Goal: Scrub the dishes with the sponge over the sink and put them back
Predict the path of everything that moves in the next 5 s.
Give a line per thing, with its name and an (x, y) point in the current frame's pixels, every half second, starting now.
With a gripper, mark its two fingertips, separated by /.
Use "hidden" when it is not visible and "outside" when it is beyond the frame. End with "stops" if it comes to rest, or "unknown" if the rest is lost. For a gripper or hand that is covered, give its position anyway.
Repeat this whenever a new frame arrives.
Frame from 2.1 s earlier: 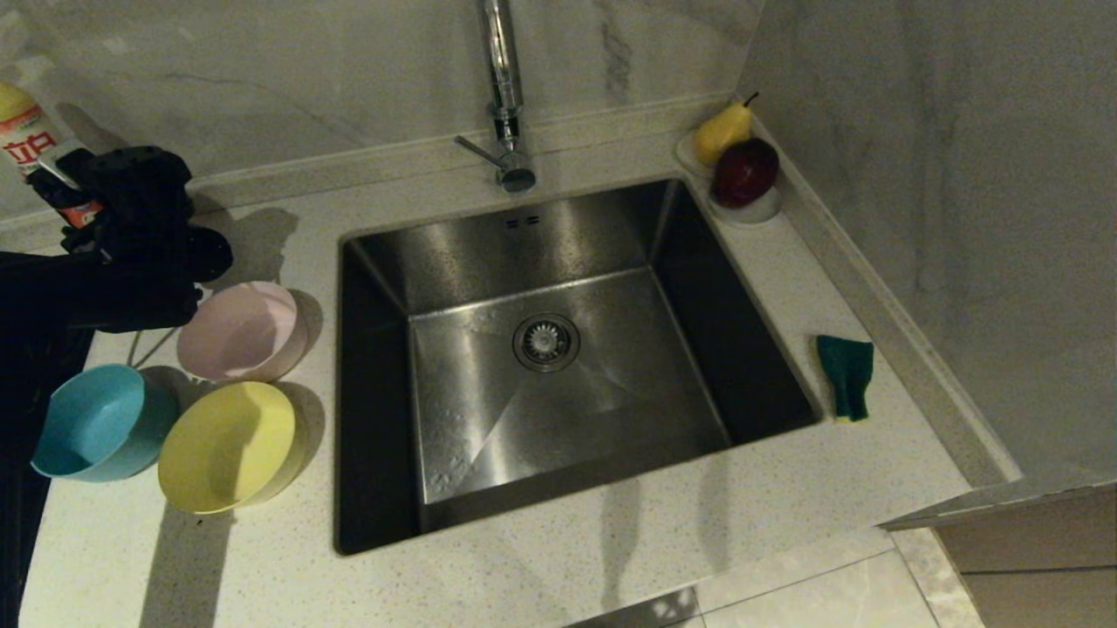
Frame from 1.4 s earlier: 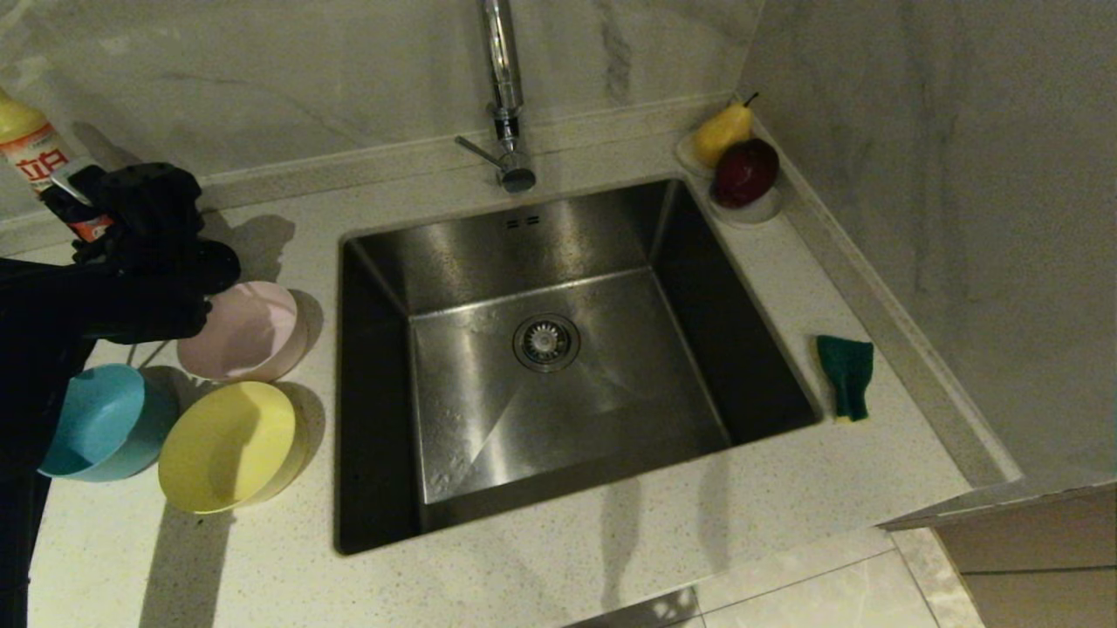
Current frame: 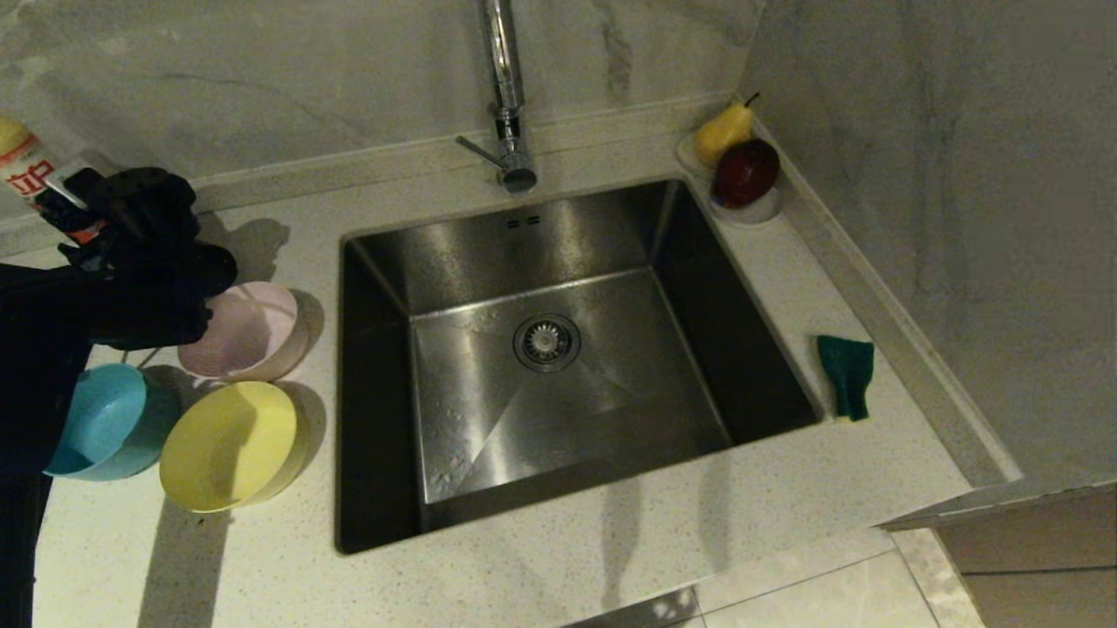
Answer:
robot's left gripper: (58, 240)/(110, 205) (34, 230)/(103, 184) outside/(40, 115) outside outside outside (62, 584)/(63, 584) (125, 504)/(126, 504) (242, 280)/(243, 279) (337, 170)/(337, 169) (373, 153)/(374, 152)

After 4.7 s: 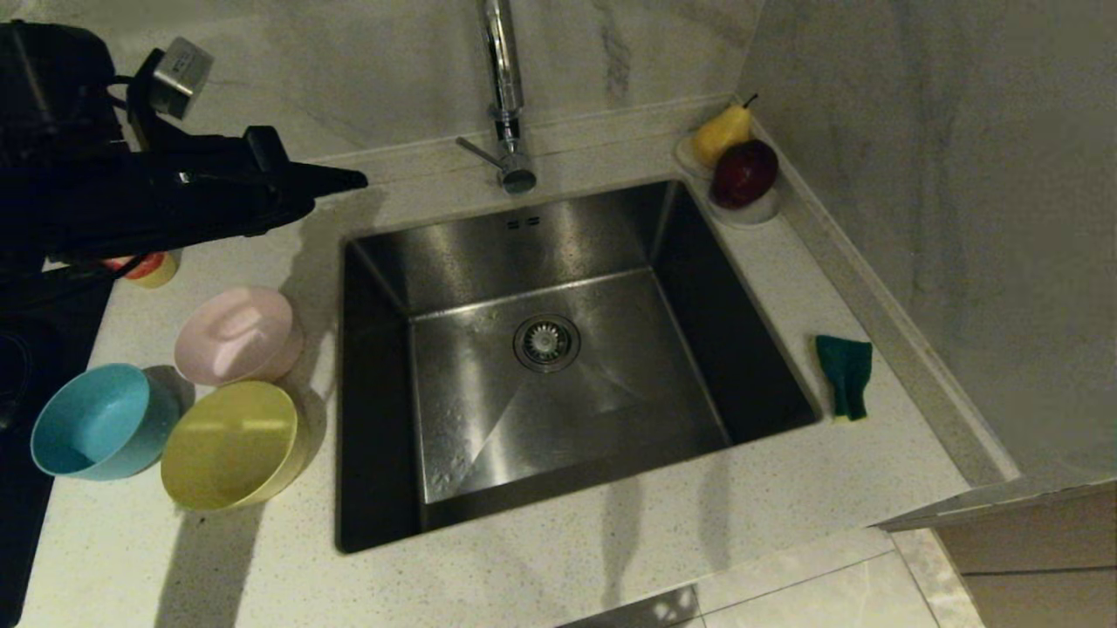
robot's left gripper: (354, 167)/(354, 167) (385, 148)/(385, 147) (400, 135)/(400, 135) (416, 110)/(417, 109) (437, 116)/(438, 115) (444, 129)/(445, 128) (460, 139)/(461, 138) (450, 111)/(451, 111) (446, 116)/(446, 116) (452, 126)/(453, 125) (456, 131)/(456, 130)

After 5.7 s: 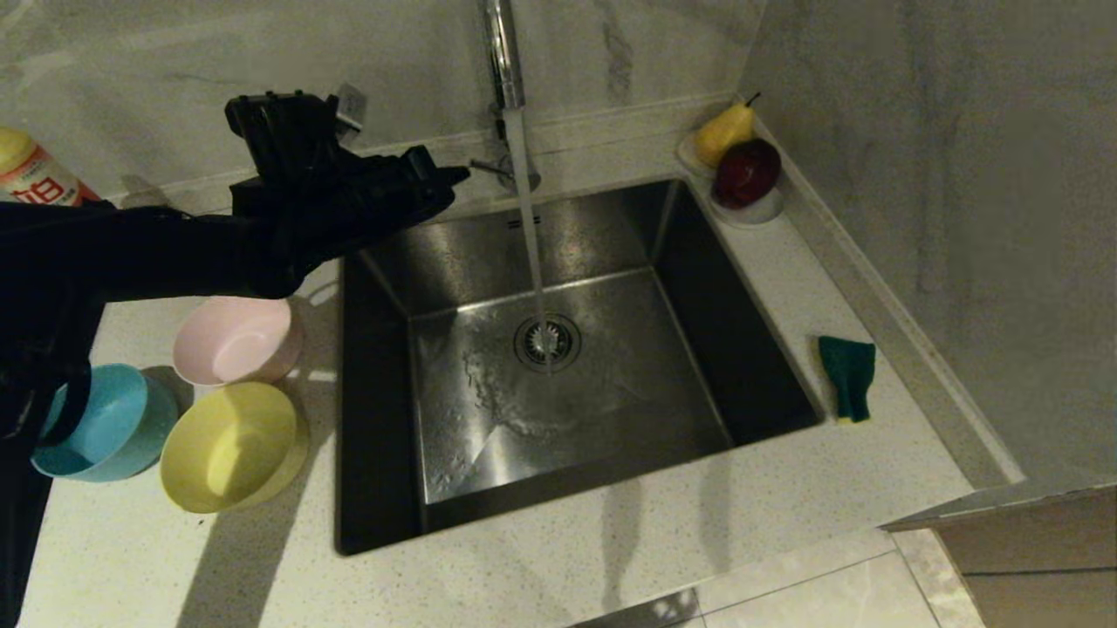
robot's left gripper: (459, 166)/(460, 166) (432, 153)/(433, 153) (345, 120)/(346, 119) (208, 125)/(209, 125) outside/(0, 200) outside outside outside stops

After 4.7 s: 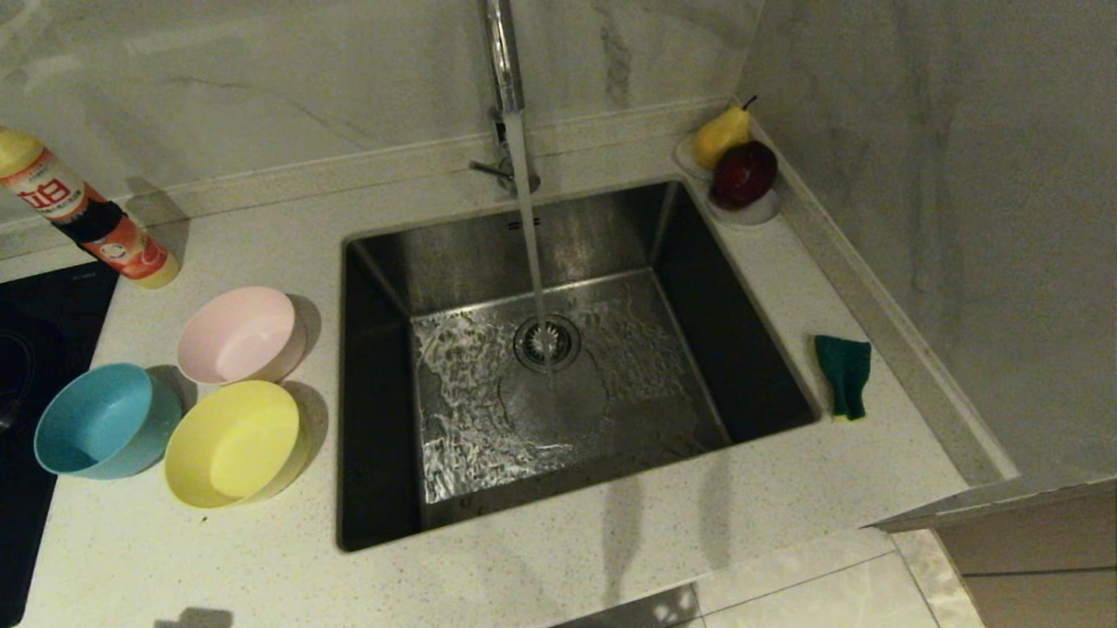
robot's right gripper: outside outside outside outside (946, 346)/(948, 346) (889, 357)/(891, 357) (853, 367)/(910, 362) (823, 365)/(908, 362) (807, 363)/(899, 359) (801, 367)/(896, 363) (819, 356)/(875, 354)

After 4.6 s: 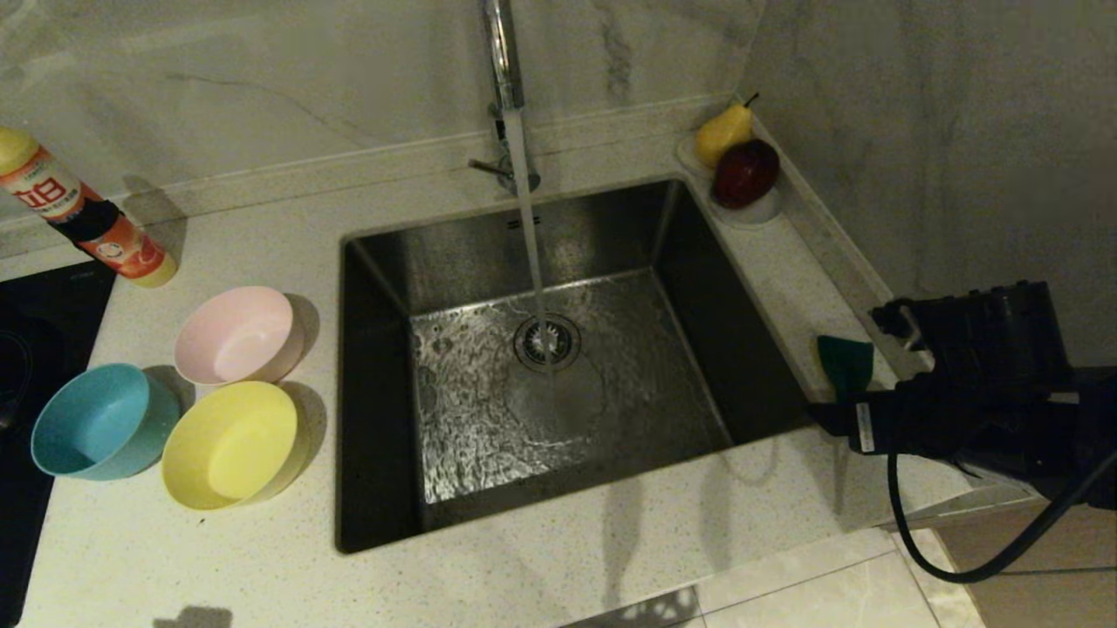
green and yellow sponge: (845, 375) (846, 375) (849, 372) (861, 362) (870, 341) (922, 350) (981, 364) (982, 358) (967, 362) (965, 386) (1002, 415)
robot's right gripper: (800, 367)/(896, 363) (823, 355)/(869, 354) (846, 357)/(848, 357) (858, 346)/(860, 346) (864, 329)/(866, 329) (937, 333)/(940, 332) (999, 345)/(1001, 344) (990, 333)/(991, 332) (976, 334)/(978, 333) (968, 361)/(969, 360) (1008, 387)/(1007, 385)

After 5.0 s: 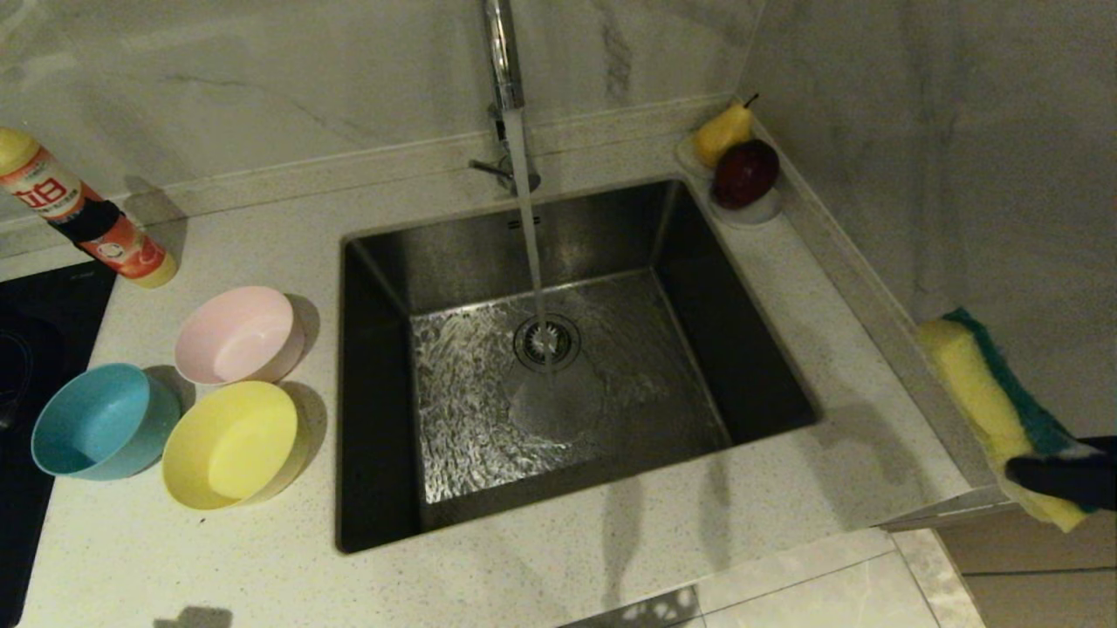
green and yellow sponge: (1002, 415) (1007, 427) (973, 435) (945, 454) (900, 461) (867, 462) (857, 464) (852, 456) (839, 448) stops
robot's left gripper: outside outside outside outside outside outside outside outside outside outside outside/(8, 420)
robot's right gripper: (1008, 387)/(1007, 385) (1012, 398)/(1010, 395) (973, 411)/(972, 408) (952, 428)/(952, 425) (908, 438)/(907, 435) (864, 436)/(864, 433) (871, 444)/(870, 441) (859, 429)/(859, 427) (845, 418)/(845, 416) stops

